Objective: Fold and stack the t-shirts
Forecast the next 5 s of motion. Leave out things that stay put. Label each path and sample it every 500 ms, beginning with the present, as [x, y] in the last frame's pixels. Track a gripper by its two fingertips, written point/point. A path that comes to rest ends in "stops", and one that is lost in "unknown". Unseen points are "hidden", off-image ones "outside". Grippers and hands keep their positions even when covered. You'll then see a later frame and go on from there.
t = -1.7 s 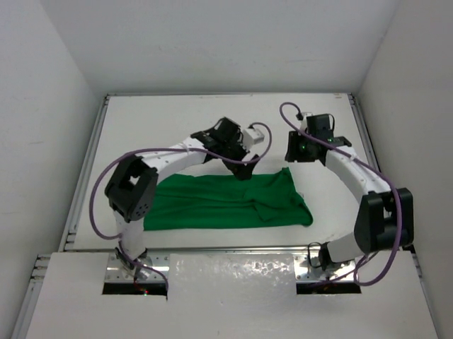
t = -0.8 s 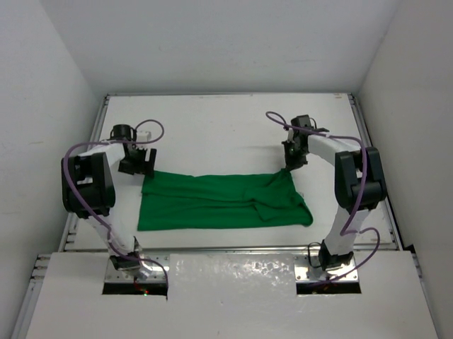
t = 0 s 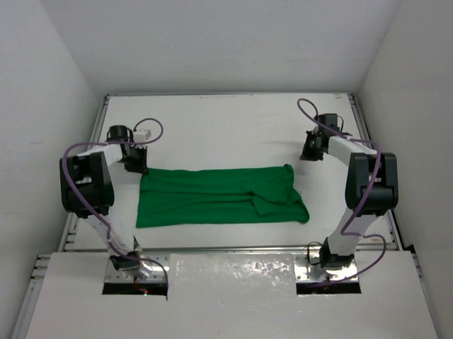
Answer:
robot's left gripper: [146, 173]/[148, 173] [139, 164]/[151, 166] [205, 150]/[212, 158] [239, 179]/[247, 187] [249, 183]/[253, 187] [249, 183]/[256, 190] [252, 180]/[258, 186] [251, 179]/[257, 186] [253, 171]/[259, 177] [250, 178]/[254, 182] [250, 178]/[251, 179]
robot's right gripper: [301, 158]/[301, 158] [298, 156]/[307, 158] [296, 168]/[301, 168] [281, 190]/[287, 191] [281, 190]/[285, 191] [284, 194]/[284, 194] [283, 189]/[287, 189] [282, 189]/[286, 189] [283, 189]/[285, 189] [283, 188]/[285, 188] [286, 183]/[286, 183]

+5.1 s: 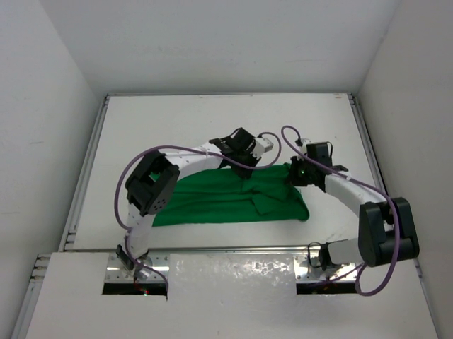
green t-shirt: [222, 196] [222, 196] [222, 196] [222, 196] [222, 194] [224, 185] [225, 177] [225, 177] [225, 177] [225, 177] [230, 178]
robot's left gripper: [250, 177]/[251, 178] [248, 175]/[249, 176] [241, 167]/[251, 176] [142, 140]/[159, 143] [141, 164]/[157, 167] [137, 151]/[153, 155] [141, 160]/[156, 164] [143, 160]/[157, 164] [135, 155]/[151, 159] [137, 154]/[153, 159] [144, 151]/[158, 157]
robot's right gripper: [286, 181]/[286, 181] [286, 180]/[287, 180] [294, 168]/[307, 169] [302, 213]/[312, 217] [300, 208]/[300, 208] [299, 146]/[304, 148] [292, 114]/[304, 119] [265, 158]/[276, 163] [215, 209]/[225, 214] [199, 218]/[208, 223] [213, 225]/[213, 225]

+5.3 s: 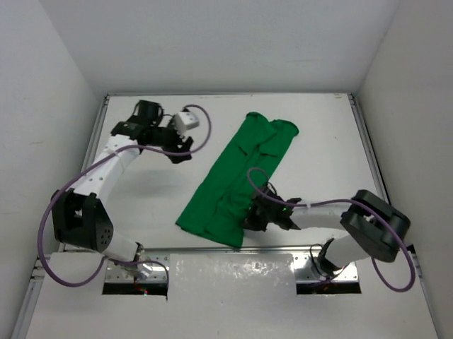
green t-shirt: [239, 180] [251, 184] [258, 188] [258, 188] [258, 185] [260, 167] [262, 162] stops
robot's left gripper: [184, 144]/[191, 157] [223, 192]/[213, 206] [224, 231]/[208, 240] [228, 245]/[213, 249] [230, 245]/[228, 245] [245, 190]/[244, 192] [246, 164]/[246, 166] [249, 148]/[249, 149] [248, 146]/[249, 149] [230, 128]/[235, 135] [244, 160]/[239, 177]
robot's right gripper: [240, 226]/[241, 226] [270, 231]/[270, 231] [275, 241]/[282, 244] [276, 250]/[284, 252] [274, 245]/[275, 245] [279, 205]/[279, 205] [283, 188]/[284, 188] [285, 171]/[285, 172] [286, 165]/[290, 168] [298, 139]/[303, 142] [288, 174]/[300, 178]

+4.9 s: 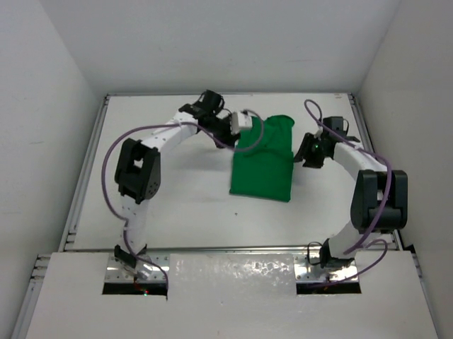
green t-shirt: [263, 159] [263, 159] [263, 159] [263, 162] [257, 182] [248, 188] [247, 181] [246, 175] [246, 175] [247, 174] [252, 167]
robot's left gripper: [235, 138]/[236, 149] [243, 184]/[231, 201] [240, 190]/[238, 193] [236, 192]/[235, 194] [228, 213]/[227, 215] [220, 169]/[220, 171] [224, 151]/[225, 152] [224, 140]/[227, 144] [212, 124]/[218, 128] [223, 142]/[228, 144] [219, 144]/[224, 145]
robot's right gripper: [294, 161]/[302, 164] [280, 196]/[291, 200] [282, 193]/[286, 195] [286, 198]/[286, 198] [289, 217]/[289, 217] [282, 183]/[283, 183] [281, 165]/[281, 165] [281, 158]/[286, 160] [290, 141]/[292, 142] [274, 164]/[275, 164] [272, 146]/[273, 146]

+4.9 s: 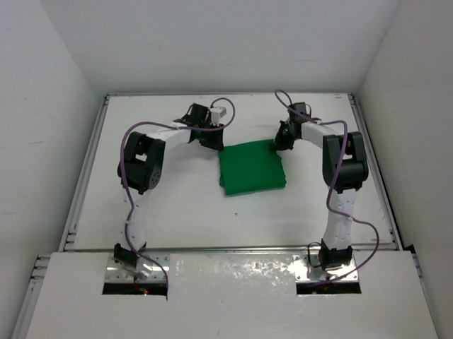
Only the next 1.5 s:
robot's left gripper: [219, 147]/[224, 149] [214, 118]/[220, 120] [196, 110]/[204, 112] [143, 125]/[155, 126]
robot's right gripper: [273, 149]/[273, 149] [279, 145]/[281, 146] [331, 121]/[344, 130] [345, 154]/[361, 165]

